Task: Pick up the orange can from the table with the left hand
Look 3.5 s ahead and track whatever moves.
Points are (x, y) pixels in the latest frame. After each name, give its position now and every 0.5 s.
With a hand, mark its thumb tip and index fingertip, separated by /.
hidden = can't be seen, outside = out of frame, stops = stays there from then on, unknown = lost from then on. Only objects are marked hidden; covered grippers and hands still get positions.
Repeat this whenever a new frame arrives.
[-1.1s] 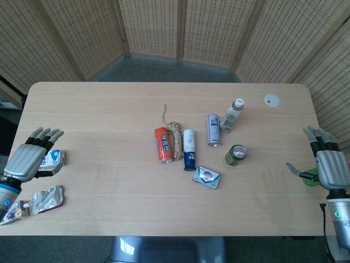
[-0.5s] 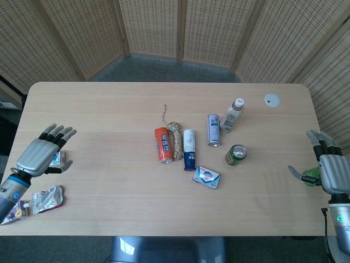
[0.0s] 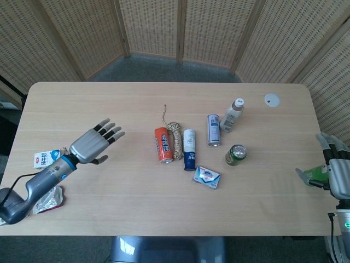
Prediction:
orange can: (164, 145) (164, 145) (164, 145) (164, 145) (154, 147) (150, 141) (144, 119) (127, 85)
left robot hand: (107, 157)/(124, 133) (134, 157)/(153, 138) (148, 158)/(167, 141) (156, 160)/(175, 145) (154, 158)/(166, 149) (150, 154)/(162, 144) (147, 128)/(157, 115) (129, 98)/(138, 77)
right robot hand: (296, 169)/(317, 134) (304, 172)/(327, 137) (309, 174)/(333, 140) (313, 176)/(337, 142) (311, 175)/(335, 141) (310, 174)/(334, 141) (305, 173)/(328, 140) (301, 172)/(324, 139)

